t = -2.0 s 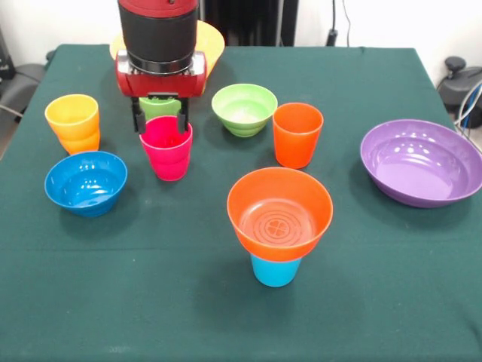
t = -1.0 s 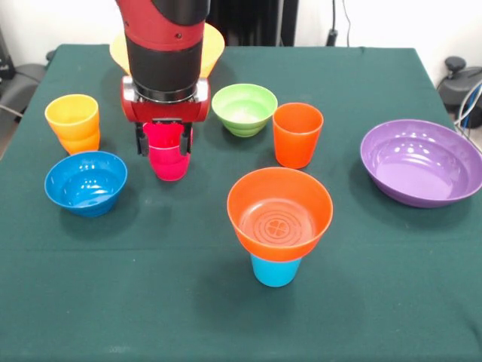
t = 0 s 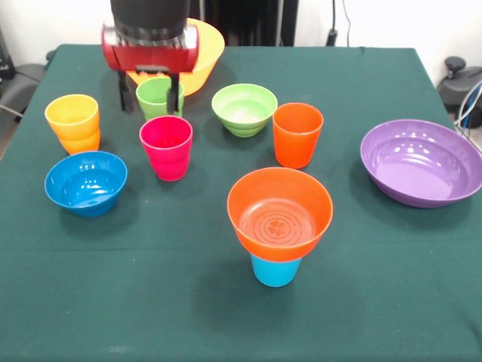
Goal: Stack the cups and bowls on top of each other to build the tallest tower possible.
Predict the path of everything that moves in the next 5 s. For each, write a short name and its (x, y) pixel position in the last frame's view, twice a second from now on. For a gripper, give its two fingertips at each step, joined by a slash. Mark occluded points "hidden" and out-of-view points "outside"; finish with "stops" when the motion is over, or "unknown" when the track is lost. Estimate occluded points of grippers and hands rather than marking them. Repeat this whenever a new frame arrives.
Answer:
gripper: (171, 114)/(139, 113) (142, 80)/(104, 77) (115, 70)/(77, 66) (102, 76)/(65, 71) (110, 97)/(75, 93) (136, 111)/(104, 109) (159, 118)/(128, 118) (170, 130)/(141, 131) (162, 149)/(134, 149) (175, 161)/(149, 162) (169, 162)/(154, 163)

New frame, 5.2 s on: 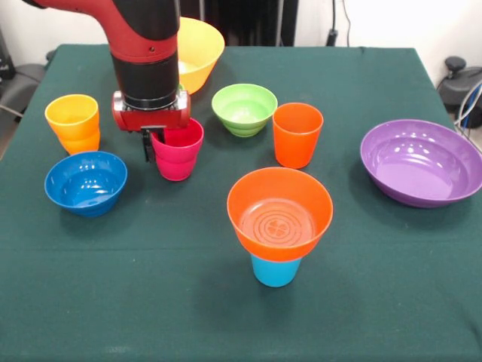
pink cup: (177, 148) (174, 137) (184, 103) (198, 70) (208, 60) (221, 60) (246, 75) (287, 99) (299, 122) (303, 143) (300, 155)
gripper: (160, 162)/(160, 162) (155, 153)/(155, 153) (164, 116)/(164, 116) (175, 87)/(175, 87) (181, 78)/(181, 78) (190, 80)/(190, 80) (213, 100)/(213, 100) (253, 123)/(253, 123) (273, 148)/(273, 148) (274, 162)/(274, 162) (272, 173)/(272, 173)

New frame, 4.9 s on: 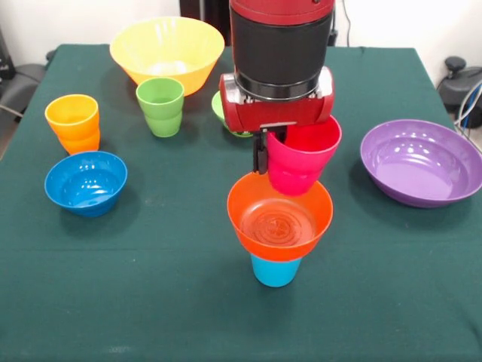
pink cup: (301, 152) (295, 165) (291, 171) (287, 174) (286, 175) (285, 177) (285, 181) (285, 186) (286, 186) (284, 186) (279, 184)
gripper: (272, 172)/(272, 172) (264, 185)/(264, 185) (259, 191)/(259, 191) (255, 193)/(255, 193) (255, 194)/(255, 194) (254, 196)/(254, 196) (254, 200)/(254, 200) (255, 204)/(255, 204) (256, 204)/(256, 204) (253, 203)/(253, 203) (248, 202)/(248, 202)

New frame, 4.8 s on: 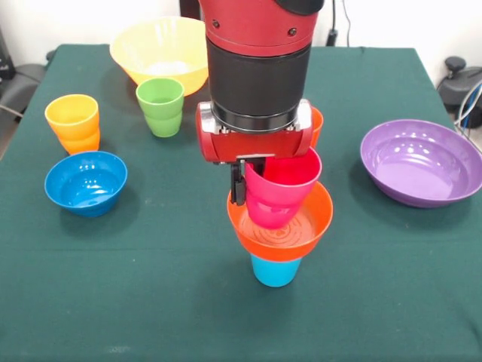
pink cup: (280, 185) (275, 183) (276, 183) (281, 183) (285, 185) (285, 192) (278, 201) stops
gripper: (251, 202)/(251, 202) (245, 201)/(245, 201) (245, 200)/(245, 200) (250, 200)/(250, 200) (255, 200)/(255, 200) (269, 199)/(243, 201) (275, 199)/(237, 201) (275, 199)/(237, 201) (276, 199)/(238, 201) (277, 188)/(237, 190) (267, 167)/(224, 168)

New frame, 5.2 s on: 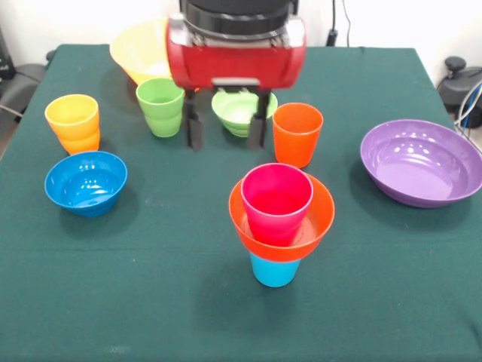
gripper: (249, 145)/(204, 145) (185, 117)/(136, 115) (75, 102)/(24, 97) (37, 100)/outside (43, 119)/(2, 111) (84, 128)/(47, 124) (95, 128)/(59, 124) (99, 129)/(62, 126) (102, 132)/(66, 128) (110, 142)/(75, 139) (121, 173)/(88, 170)

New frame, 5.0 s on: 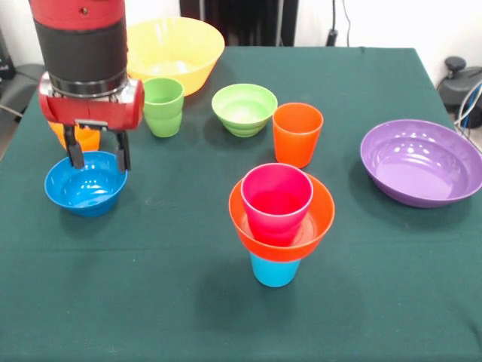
blue bowl: (87, 183) (87, 183) (87, 183) (88, 183) (108, 188) (120, 191) (119, 192) (118, 193) (118, 194) (118, 195) (116, 203)
gripper: (121, 171)/(88, 168) (129, 186)/(96, 184) (137, 189)/(105, 187) (144, 193)/(114, 191) (156, 202)/(148, 202) (154, 205)/(154, 205) (153, 205)/(153, 205) (157, 202)/(127, 202) (151, 201)/(121, 200) (157, 204)/(127, 203) (144, 217)/(113, 216)

